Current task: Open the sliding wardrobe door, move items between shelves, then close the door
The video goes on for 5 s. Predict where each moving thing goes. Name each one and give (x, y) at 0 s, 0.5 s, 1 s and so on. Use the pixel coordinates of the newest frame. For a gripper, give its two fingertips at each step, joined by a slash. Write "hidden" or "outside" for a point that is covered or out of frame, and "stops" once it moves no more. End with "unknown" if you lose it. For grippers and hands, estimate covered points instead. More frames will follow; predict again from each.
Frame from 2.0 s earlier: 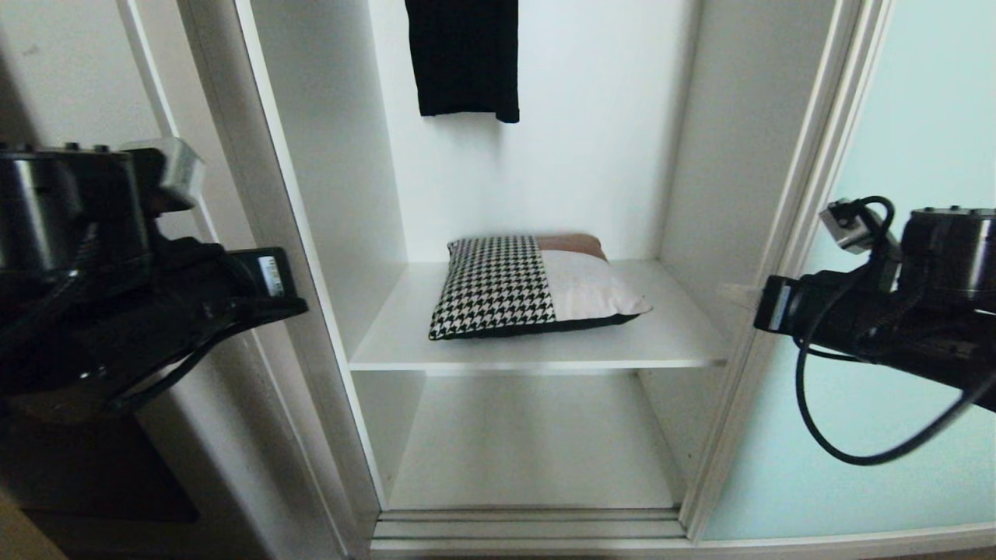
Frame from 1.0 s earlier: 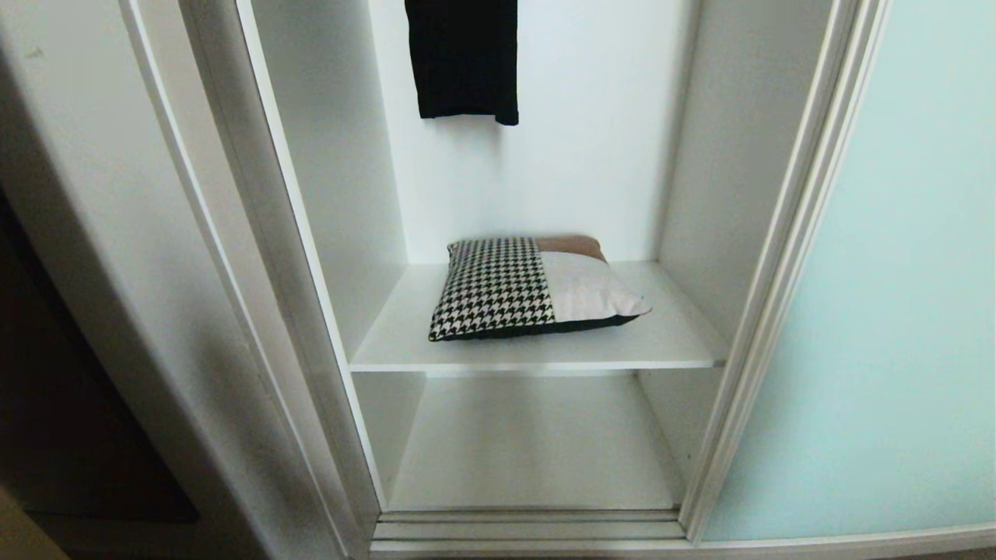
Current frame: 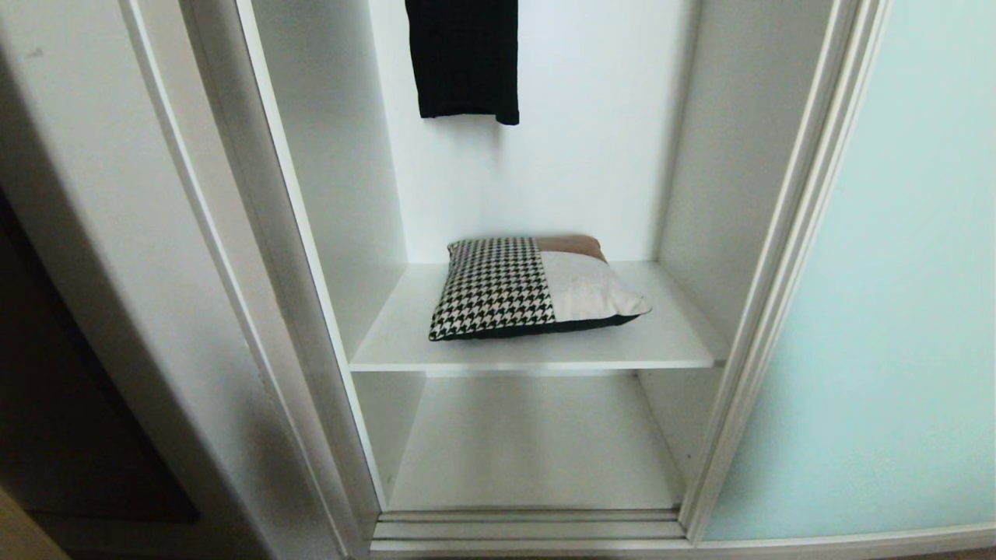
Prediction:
pale blue sliding wardrobe door: (887, 296) (887, 296) (887, 296) (887, 296) (887, 296) (887, 296) (887, 296) (883, 290) (873, 278) (865, 271) (865, 271)

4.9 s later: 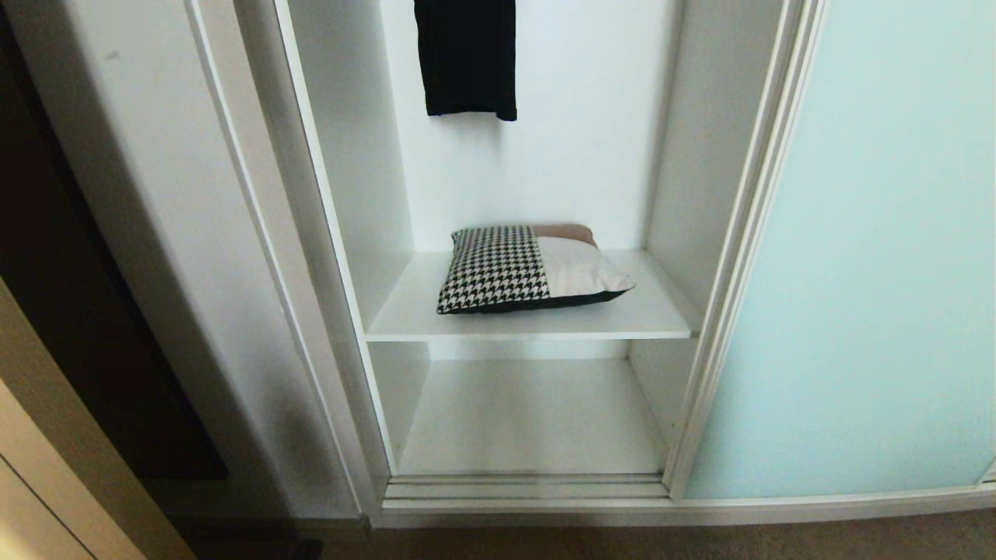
robot's right gripper: outside outside outside outside (918, 227)/(919, 228) (841, 249)/(842, 250) (814, 253)/(815, 254) (802, 248)/(802, 249) (799, 248)/(800, 249) (785, 248)/(785, 248) (776, 245)/(777, 245)

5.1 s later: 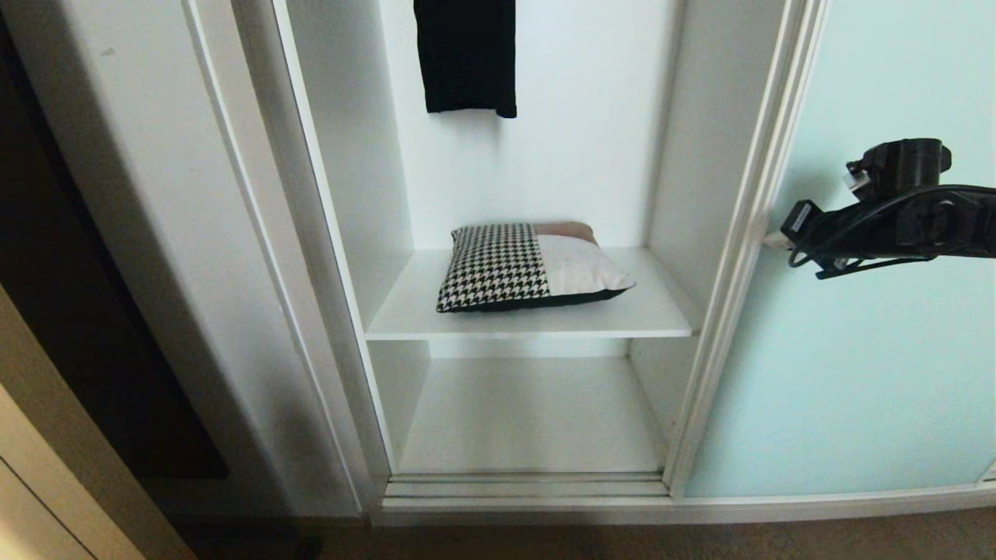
pale blue sliding wardrobe door: (865, 271) (864, 271) (854, 268) (827, 259) (790, 247) (764, 241) (739, 235) (722, 231) (708, 227) stops
robot's right gripper: (776, 246)/(777, 246) (770, 248)/(771, 249) (746, 244)/(746, 245) (691, 240)/(692, 240) (618, 236)/(618, 237) (632, 231)/(633, 231) (713, 222)/(713, 222) (857, 232)/(858, 233) outside outside outside

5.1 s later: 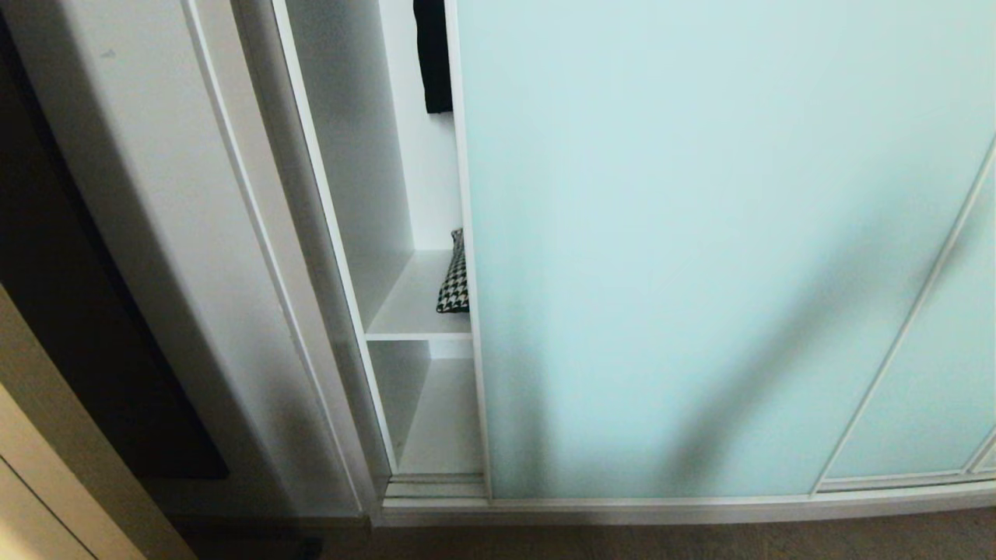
robot's right gripper: outside (981, 291)/(982, 292) (967, 281)/(968, 282) (945, 281)/(945, 282) (929, 278)/(930, 279) (914, 275)/(914, 275) (896, 273)/(897, 274) (892, 283)/(893, 284) (927, 266)/(928, 267) (949, 266)/(950, 266) (934, 270)/(935, 271)

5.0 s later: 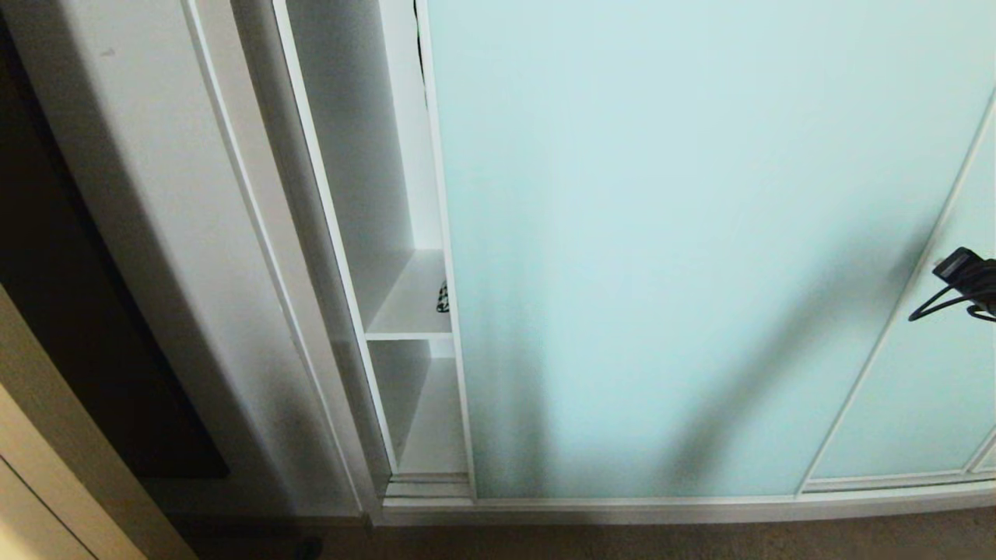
pale blue sliding wardrobe door: (686, 222) (686, 222) (674, 222) (661, 221) (643, 221) (626, 221) (616, 221) stops
robot's right gripper: (934, 270)/(935, 271) (917, 271)/(918, 272) (903, 272)/(904, 272) (891, 270)/(892, 271) (889, 269)/(890, 270) (871, 266)/(872, 266) (852, 264)/(853, 265) (838, 263)/(839, 263) (824, 262)/(825, 263) (829, 262)/(830, 262) (904, 247)/(905, 248)

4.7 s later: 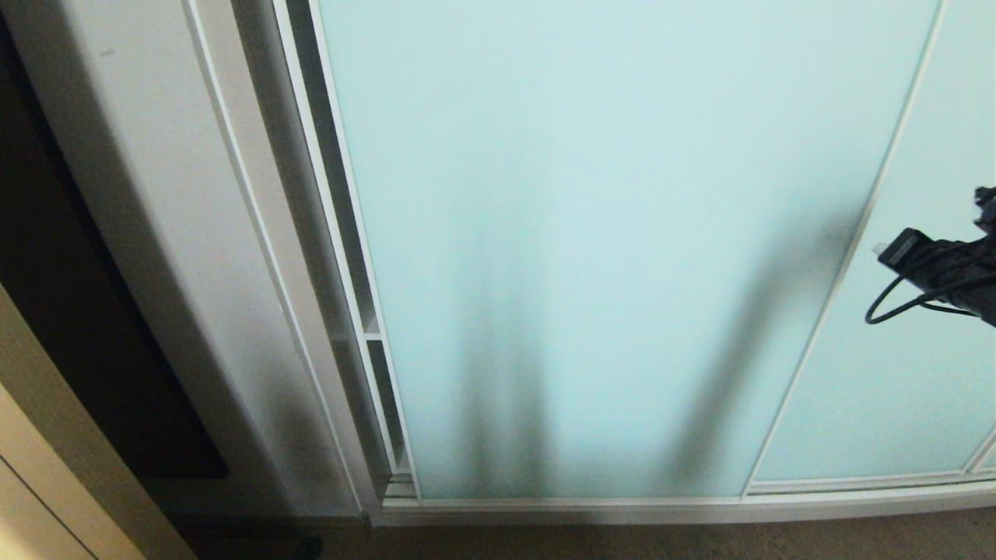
pale blue sliding wardrobe door: (610, 221) (610, 221) (610, 221) (608, 221) (591, 221) (563, 221) (568, 221) (570, 221) (560, 221) stops
robot's right gripper: (873, 257)/(874, 258) (898, 245)/(899, 245) (856, 259)/(857, 259) (840, 262)/(841, 263) (823, 264)/(823, 264) (816, 265)/(816, 265) (816, 264)/(817, 264) (807, 264)/(808, 264) (818, 264)/(819, 264) (896, 264)/(897, 264) (994, 263)/outside

